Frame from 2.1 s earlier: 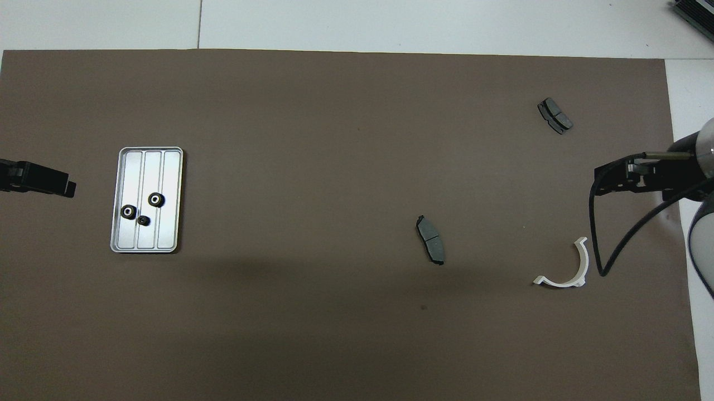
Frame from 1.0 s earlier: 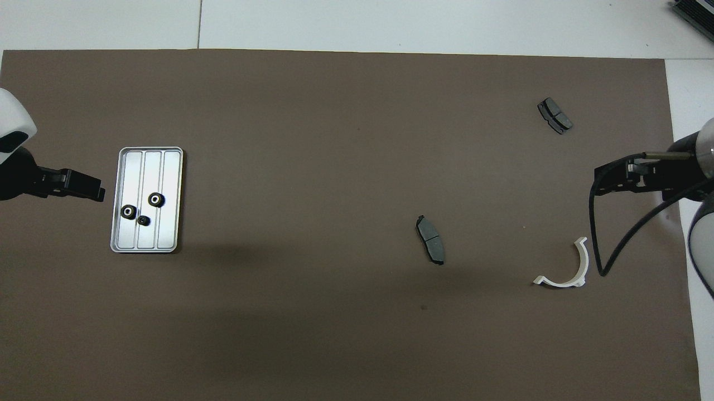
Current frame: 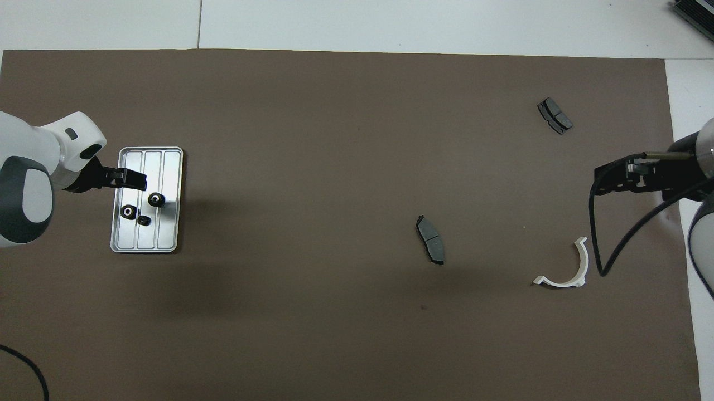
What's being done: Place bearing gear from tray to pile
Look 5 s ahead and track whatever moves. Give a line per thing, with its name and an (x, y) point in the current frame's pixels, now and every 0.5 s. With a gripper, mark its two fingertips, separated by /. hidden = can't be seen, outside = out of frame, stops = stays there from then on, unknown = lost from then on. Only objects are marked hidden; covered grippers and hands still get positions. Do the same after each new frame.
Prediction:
black bearing gear: (156, 199) (156, 199) (156, 199) (156, 199) (156, 199) (158, 199) (176, 194) (227, 188) (281, 197) hidden (334, 219)
robot's left gripper: (143, 183)/(102, 181) (154, 176)/(114, 174) (164, 190)/(127, 188) (166, 192)/(136, 190) (161, 195)/(143, 194) (161, 196)/(146, 195) (180, 185)/(166, 185) (236, 186)/(222, 189) (301, 193)/(286, 197) (338, 210)/(320, 215) (334, 197)/(297, 210)
robot's right gripper: (664, 193)/(600, 188) (664, 193)/(600, 188) (664, 193)/(600, 188) (664, 193)/(600, 188) (664, 193)/(600, 188) (664, 193)/(600, 188) (664, 193)/(600, 188) (664, 193)/(600, 188) (663, 193)/(599, 188) (665, 193)/(601, 188) (649, 186)/(587, 182)

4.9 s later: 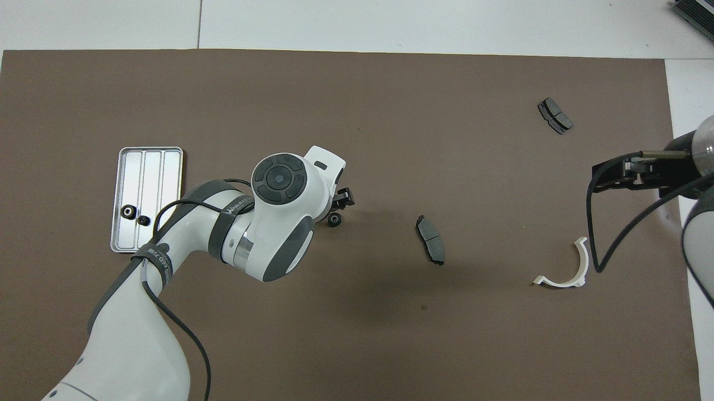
black bearing gear: (334, 219) (334, 219) (334, 219) hidden hidden hidden hidden hidden hidden hidden (493, 243)
robot's left gripper: (339, 202)/(304, 213) (262, 177)/(222, 189) (183, 186)/(144, 189) (157, 202)/(120, 210) (158, 203)/(123, 221) (161, 204)/(134, 223) (156, 206)/(134, 223) (154, 211)/(135, 225) (153, 213)/(137, 225) stops
robot's right gripper: (659, 189)/(596, 185) (545, 192)/(491, 192) (431, 200)/(386, 198) (377, 211)/(336, 208) (360, 209)/(322, 206) (354, 219)/(322, 218) (343, 217)/(329, 216) (362, 197)/(348, 195) (437, 201)/(423, 199) (471, 234)/(456, 232) (497, 242)/(483, 241)

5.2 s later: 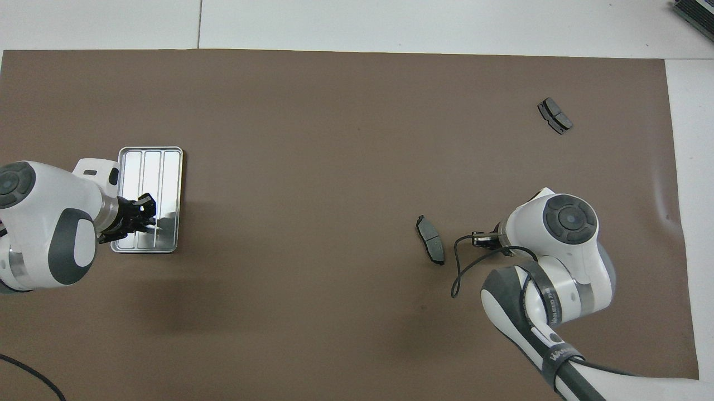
small black bearing gear: (144, 221) (142, 211) (157, 193) (213, 190) (266, 201) (307, 214) (321, 221) (320, 222) (320, 222) hidden hidden
robot's left gripper: (151, 219)/(143, 225) (150, 218)/(143, 224) (149, 185)/(141, 190) (217, 188)/(208, 192) (290, 205)/(281, 207) (327, 218)/(306, 222) (294, 195)/(256, 206) (197, 190)/(157, 198) (135, 195)/(99, 201) (140, 200)/(112, 206) (140, 202)/(116, 208)
robot's right gripper: (501, 242)/(486, 242) (515, 232)/(475, 232) (522, 195)/(479, 193) (539, 170)/(493, 166) (565, 161)/(515, 155) (576, 170)/(523, 163) (538, 178)/(487, 174) (441, 177)/(393, 171) (385, 188)/(341, 182) (347, 206)/(307, 202) (336, 219)/(303, 217)

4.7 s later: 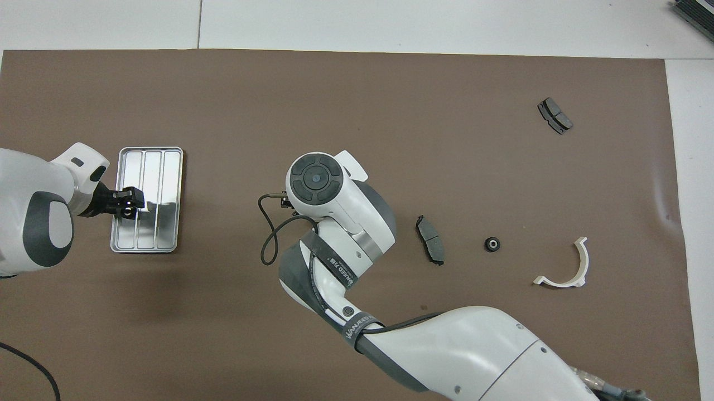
black bearing gear: (128, 212) (128, 212) (128, 212) (134, 207) (152, 191) (219, 195) (291, 205) hidden hidden (328, 219) hidden
robot's left gripper: (140, 201)/(114, 207) (140, 204)/(118, 209) (139, 207)/(124, 210) (141, 206)/(127, 209) (152, 187)/(136, 190) (223, 192)/(207, 196) (292, 202)/(277, 206) (333, 214)/(317, 219) (328, 197)/(291, 209) (210, 181)/(164, 192) (97, 161)/(44, 168)
robot's right gripper: (341, 207)/(302, 204) (336, 223)/(306, 222) (333, 221)/(311, 220) (329, 220)/(320, 220) (367, 186)/(357, 184) (447, 151)/(437, 150) (478, 143)/(469, 140) (493, 140)/(465, 132) (475, 143)/(436, 133) (407, 172)/(368, 161) (353, 206)/(315, 197)

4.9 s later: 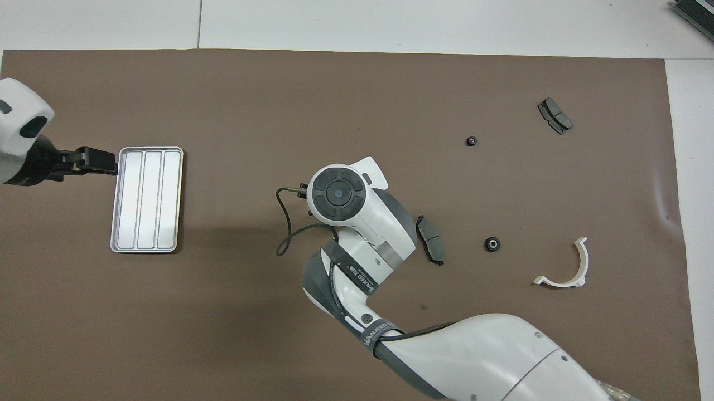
robot's left gripper: (111, 167)/(59, 173) (83, 141)/(27, 147) (97, 164)/(40, 166) (104, 171)/(45, 173) (104, 173)/(46, 175) (104, 173)/(46, 175) (109, 177)/(51, 179) (116, 177)/(61, 181) stops
robot's right gripper: (355, 204)/(317, 194) (347, 213)/(311, 205) (342, 224)/(318, 220) (338, 221)/(322, 219) (340, 216)/(326, 215) (364, 196)/(350, 193) (471, 182)/(456, 180) (527, 185)/(512, 185) (545, 187)/(531, 187) (555, 185)/(540, 184) (572, 174)/(532, 172)

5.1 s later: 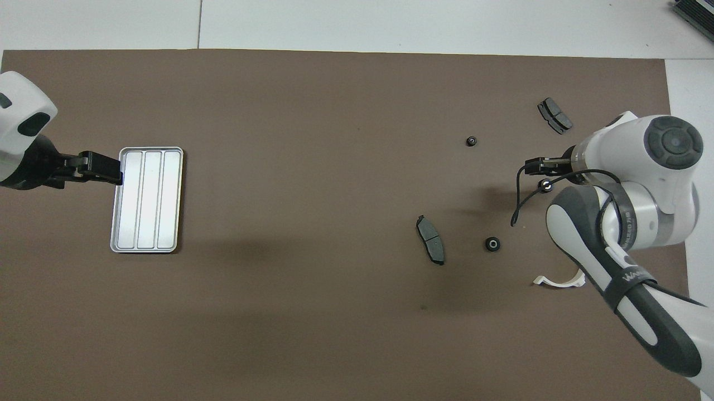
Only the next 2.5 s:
robot's right gripper: (575, 171)/(533, 170) (584, 164)/(533, 161) (624, 163)/(565, 158) (635, 158)/(574, 152) (654, 173)/(590, 171) (665, 192)/(600, 188)

